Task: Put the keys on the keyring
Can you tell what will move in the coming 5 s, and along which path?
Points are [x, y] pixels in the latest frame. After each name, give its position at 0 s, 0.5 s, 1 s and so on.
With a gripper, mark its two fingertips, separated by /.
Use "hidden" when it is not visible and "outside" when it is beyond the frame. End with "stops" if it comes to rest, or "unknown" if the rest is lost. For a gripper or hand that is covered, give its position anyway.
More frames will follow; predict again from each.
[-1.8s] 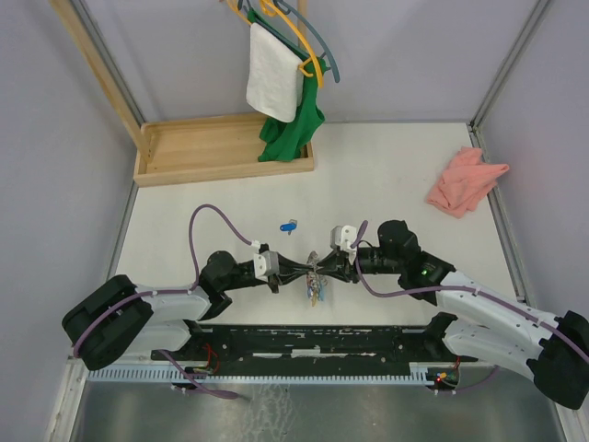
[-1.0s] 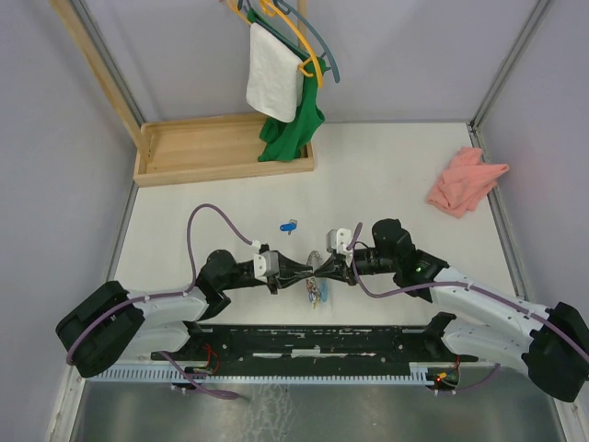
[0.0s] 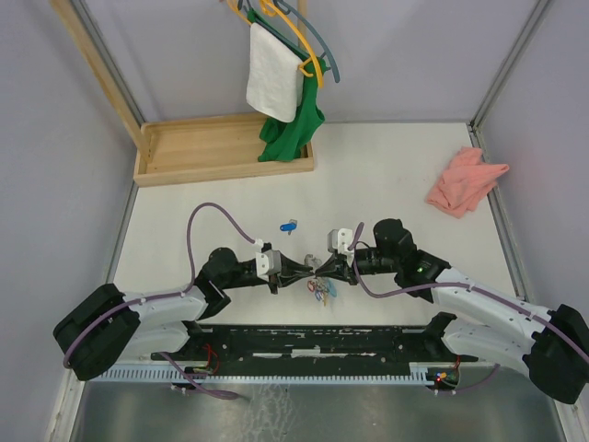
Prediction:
large keyring with tagged keys: [318, 279] [314, 275] [311, 273] [311, 274] [317, 272] [327, 269] stops
robot's left gripper: [313, 270]/[313, 271] [306, 263]/[306, 263] [282, 252]/[284, 254] [270, 263]/[279, 267] [276, 281]/[287, 283] [281, 281]/[291, 282] [279, 278]/[289, 280] [279, 278]/[289, 280] [282, 273]/[292, 277] stops
robot's right gripper: [315, 274]/[315, 274] [311, 264]/[312, 255] [302, 228]/[309, 218] [296, 275]/[301, 268] [320, 274]/[327, 268] [311, 283]/[318, 273] [307, 288]/[312, 277] [309, 280]/[311, 277] [313, 268]/[313, 268] [313, 272]/[316, 267] [313, 278]/[316, 271]

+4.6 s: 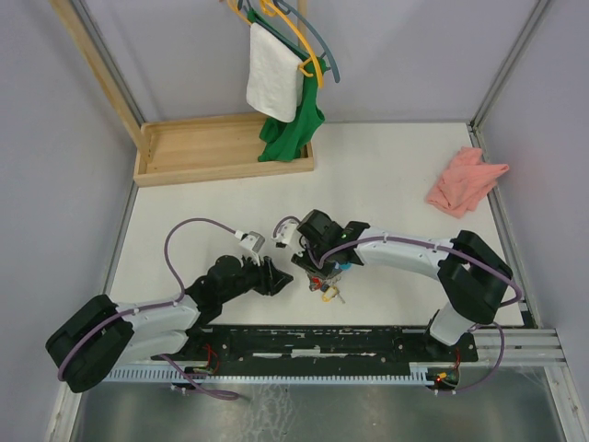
large keyring with tagged keys: [329, 265] [328, 266] [327, 267] [324, 265] [316, 264] [312, 266] [318, 270] stops
robot's left gripper: [282, 272]/[292, 276] [281, 271]/[290, 276] [281, 270]/[290, 274] [284, 262]/[292, 269] [295, 253]/[300, 263] [304, 239]/[308, 248] [311, 241]/[314, 256] [314, 251]/[315, 264] [316, 259]/[316, 271] [317, 277]/[316, 289] [314, 254]/[315, 266]
robot's right gripper: [312, 275]/[315, 268] [314, 279]/[317, 271] [317, 276]/[317, 275] [314, 260]/[314, 260] [316, 250]/[316, 250] [318, 256]/[318, 256] [320, 258]/[320, 258] [320, 259]/[320, 259] [320, 257]/[320, 257] [323, 253]/[323, 253] [323, 257]/[323, 257]

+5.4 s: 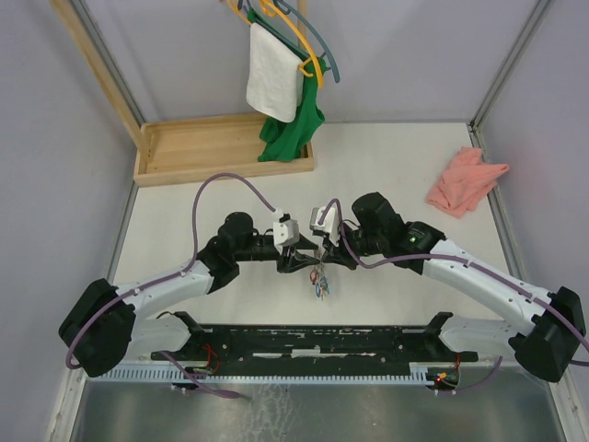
robot's left gripper: [318, 248]/[320, 261] [322, 255]/[322, 260] [319, 263]/[319, 263] [312, 257]/[312, 257] [312, 255]/[312, 255] [312, 256]/[313, 259] [311, 256]/[312, 265] [312, 265]/[312, 266] stops
robot's right gripper: [322, 259]/[322, 259] [322, 260]/[322, 260] [322, 253]/[323, 248] [320, 257]/[321, 251] [314, 256]/[314, 254] [314, 257]/[314, 257] [312, 263]/[312, 263] [312, 268]/[312, 268] [322, 265]/[322, 262] [316, 264]/[316, 260] [310, 261]/[310, 261]

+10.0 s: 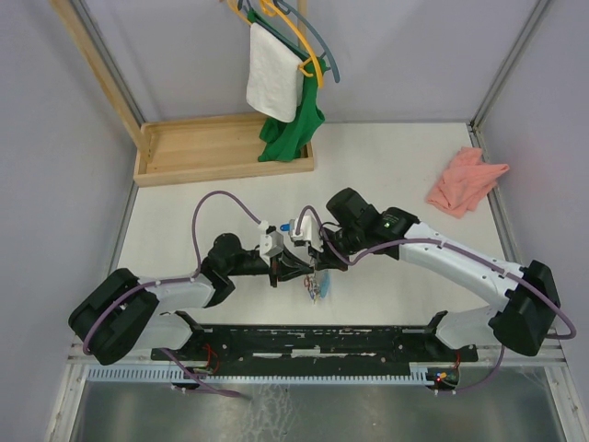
large keyring with tagged keys: [318, 276] [318, 272] [318, 271] [319, 272] [320, 275] [320, 274] [319, 271] [306, 269] [295, 271] stops
robot's left gripper: [313, 269]/[313, 269] [312, 266]/[312, 266] [312, 264]/[312, 264] [312, 266]/[312, 266] [311, 263]/[312, 268] [312, 268]/[312, 269] [306, 267]/[306, 267] [292, 260]/[292, 260] [284, 263]/[284, 263] stops
robot's right gripper: [315, 268]/[315, 268] [320, 265]/[320, 261] [314, 263]/[314, 260] [312, 265]/[312, 265] [313, 269]/[313, 269] [314, 270]/[314, 270] [310, 260]/[310, 253] [305, 230]/[312, 220] [292, 224]/[300, 216] [303, 223]/[304, 222] [335, 238]/[336, 238]

